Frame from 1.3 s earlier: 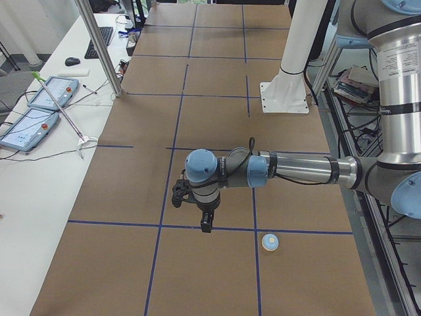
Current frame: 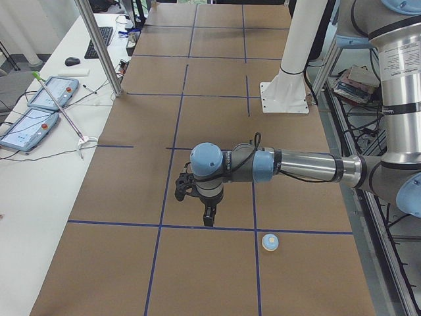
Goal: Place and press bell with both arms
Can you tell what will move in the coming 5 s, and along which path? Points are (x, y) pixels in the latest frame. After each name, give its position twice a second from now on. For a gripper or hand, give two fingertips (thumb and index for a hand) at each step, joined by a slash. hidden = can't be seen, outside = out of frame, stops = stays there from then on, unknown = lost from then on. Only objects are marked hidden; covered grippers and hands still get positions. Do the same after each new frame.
robot's left gripper: (211, 222)/(215, 199) (211, 221)/(215, 198) (209, 221)/(214, 198) (210, 225)/(215, 203) (228, 236)/(230, 214) (252, 247)/(255, 226) (259, 251)/(264, 231) (267, 252)/(272, 232) (269, 253)/(274, 233) (270, 252)/(274, 235) (263, 232)/(268, 219)

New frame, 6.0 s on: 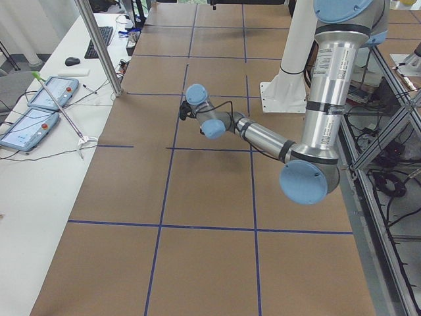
robot's left gripper: (206, 129)/(209, 118) (201, 102)/(202, 93) (201, 94)/(202, 87) (202, 96)/(203, 90) (200, 98)/(201, 91) (195, 95)/(197, 85) (184, 89)/(185, 78) (179, 112)/(183, 98) (176, 144)/(183, 130) (177, 155)/(185, 141) (179, 155)/(187, 141)
robot's right gripper: (215, 12)/(212, 7) (214, 12)/(212, 7) (214, 12)/(212, 7) (214, 12)/(212, 7) (214, 12)/(211, 7) (213, 12)/(210, 7) (203, 13)/(202, 8) (191, 28)/(191, 23) (193, 57)/(196, 52) (194, 78)/(195, 77) (197, 87)/(197, 87)

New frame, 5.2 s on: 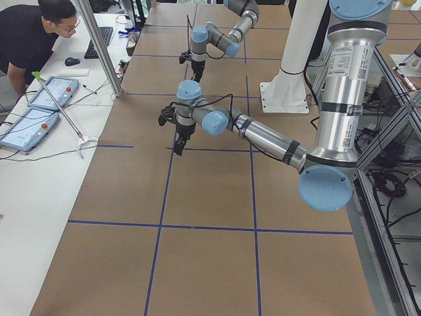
human hand on the left: (25, 94)/(22, 99) (26, 91)/(24, 96) (27, 89)/(26, 93) (21, 82)/(22, 87) (15, 75)/(17, 80) (18, 77)/(20, 82) (28, 77)/(29, 83) (35, 66)/(38, 71) (43, 54)/(47, 60) (45, 53)/(48, 58) (46, 53)/(49, 57)
human hand on the right: outside outside outside outside (42, 58)/(45, 62) (43, 56)/(46, 60) (46, 54)/(48, 58) (48, 52)/(51, 55) (50, 50)/(53, 53) stops
robot's left gripper: (179, 155)/(187, 141) (181, 155)/(188, 140) (181, 154)/(189, 140) (181, 154)/(189, 140) (182, 157)/(190, 143) (185, 169)/(193, 154) (188, 185)/(197, 167) (194, 213)/(205, 192) (211, 226)/(219, 203) (214, 221)/(217, 197) (204, 222)/(208, 198)
robot's right gripper: (197, 88)/(197, 88) (196, 90)/(196, 90) (196, 93)/(196, 93) (196, 91)/(196, 91) (193, 61)/(193, 61) (190, 27)/(191, 25) (194, 6)/(194, 1) (202, 2)/outside outside (213, 1)/outside (218, 0)/outside

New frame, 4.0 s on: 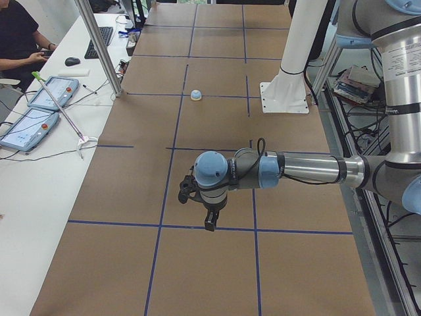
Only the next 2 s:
robot's left gripper: (213, 226)/(219, 202) (213, 221)/(217, 197) (203, 222)/(207, 198) stops
robot's right gripper: outside (213, 1)/outside (218, 0)/outside stops

